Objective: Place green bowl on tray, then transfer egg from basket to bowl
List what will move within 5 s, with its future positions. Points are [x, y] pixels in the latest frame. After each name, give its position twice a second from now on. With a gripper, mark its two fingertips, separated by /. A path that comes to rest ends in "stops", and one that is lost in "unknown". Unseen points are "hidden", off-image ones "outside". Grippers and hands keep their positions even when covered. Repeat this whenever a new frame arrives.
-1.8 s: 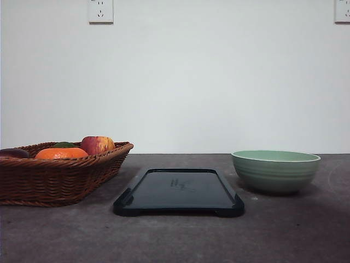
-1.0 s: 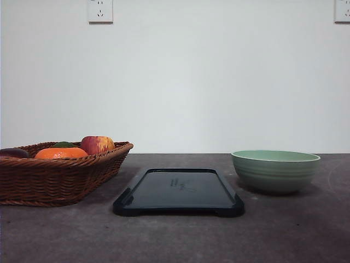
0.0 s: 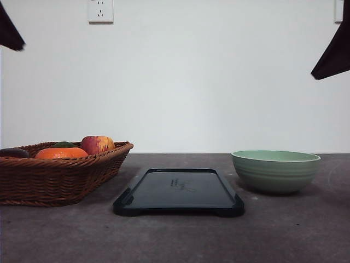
green bowl: [276, 172] [276, 172] [276, 172] [276, 172] [276, 172] [276, 170] [253, 130] [211, 104] [178, 129] [177, 154] [176, 169]
robot's left gripper: [22, 47]/[22, 47] [39, 53]/[52, 43] [39, 49]/[55, 38] stops
robot's right gripper: [310, 76]/[310, 76] [308, 80]/[324, 81] [318, 62]/[340, 67] [296, 104]/[318, 109] [299, 158]/[320, 162] [307, 177]/[307, 177] [303, 135]/[303, 135] [230, 91]/[230, 91] [208, 152]/[208, 152] [195, 166]/[210, 169] [196, 114]/[210, 117]

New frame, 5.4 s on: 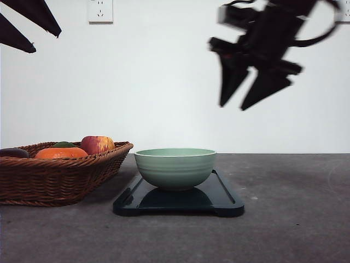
brown egg: hidden hidden hidden hidden hidden hidden hidden hidden hidden [70, 133] [114, 106]
robot's left gripper: [39, 49]/[56, 36] [33, 79]/[54, 71] [57, 120]/[79, 115] [54, 148]/[75, 148] [45, 155]/[65, 155] [49, 166]/[69, 167] [54, 169]/[70, 170] [54, 171]/[65, 171] [55, 168]/[64, 168] [62, 140]/[71, 140] [117, 111]/[125, 108]
robot's right gripper: [220, 107]/[235, 110] [296, 97]/[313, 100] stops

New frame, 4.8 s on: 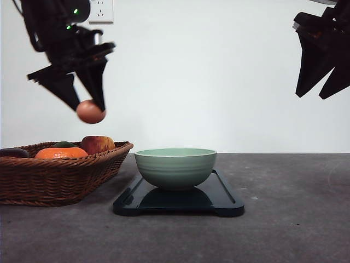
brown egg: [91, 112] [150, 99] [170, 127] hidden hidden hidden hidden hidden hidden hidden hidden
robot's left gripper: [95, 115]/[103, 112] [160, 100]/[169, 96] [172, 135]/[182, 133] [172, 174]/[186, 172] [171, 170]/[191, 166] [178, 123]/[201, 115] [112, 77]/[135, 69] [29, 80]/[56, 69] [35, 84]/[35, 84] [19, 86]/[19, 86] outside
robot's right gripper: [297, 96]/[313, 99] [297, 97]/[314, 99] [297, 97]/[314, 99] [297, 97]/[314, 99] [297, 97]/[314, 99] [299, 99]/[316, 101] [301, 101]/[318, 103] [296, 100]/[313, 102] [310, 110]/[311, 110] [307, 106]/[307, 106] [306, 106]/[307, 106]

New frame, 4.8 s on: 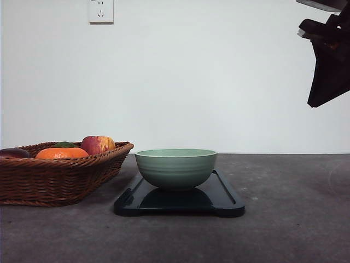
robot's right gripper: [306, 106]/[307, 106] [306, 105]/[307, 106] [310, 94]/[310, 94] outside outside stops

